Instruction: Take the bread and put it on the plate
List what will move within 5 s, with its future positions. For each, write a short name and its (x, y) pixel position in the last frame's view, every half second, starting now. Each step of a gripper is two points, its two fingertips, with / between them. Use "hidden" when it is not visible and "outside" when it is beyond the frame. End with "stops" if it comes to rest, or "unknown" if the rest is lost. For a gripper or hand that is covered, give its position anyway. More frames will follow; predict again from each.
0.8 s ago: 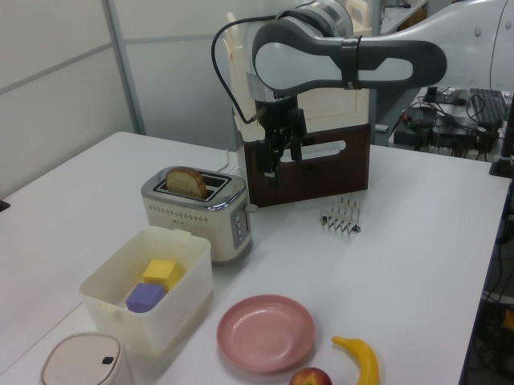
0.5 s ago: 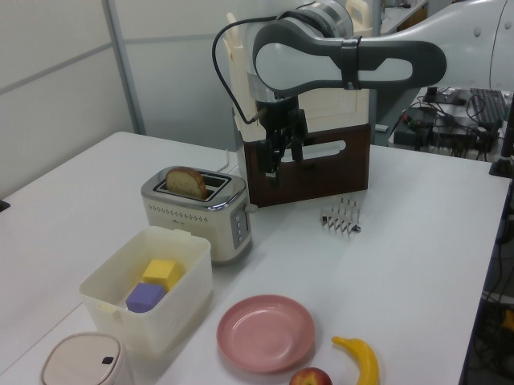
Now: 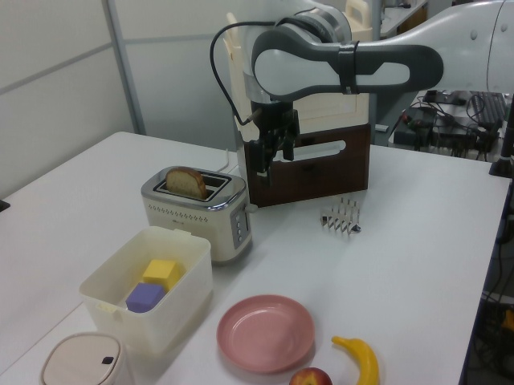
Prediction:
slice of bread: (189, 196) (189, 196) (189, 196) (189, 196) (187, 193) (179, 164) (167, 126) (201, 166) (245, 242) (265, 284) (258, 305)
gripper: (288, 159)/(267, 182) (267, 157)/(245, 179) (236, 170)/(216, 191) (210, 172)/(192, 189) (195, 180)/(192, 183) (186, 146)/(182, 148) (178, 112)/(175, 114) (203, 143)/(200, 145) (239, 213)/(237, 215) (254, 256)/(252, 258) (263, 282)/(258, 298)

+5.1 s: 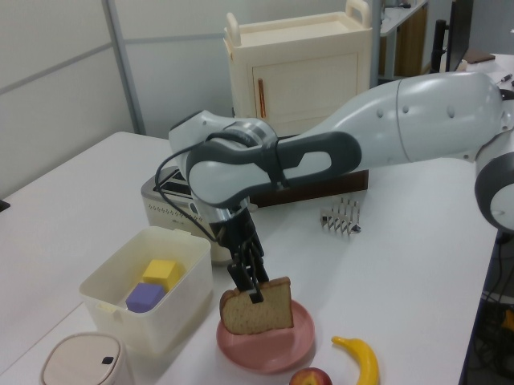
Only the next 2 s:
gripper: (264, 282)/(259, 300) (268, 263)/(261, 288) (276, 251)/(268, 279) (286, 201)/(270, 229) (302, 151)/(280, 173)

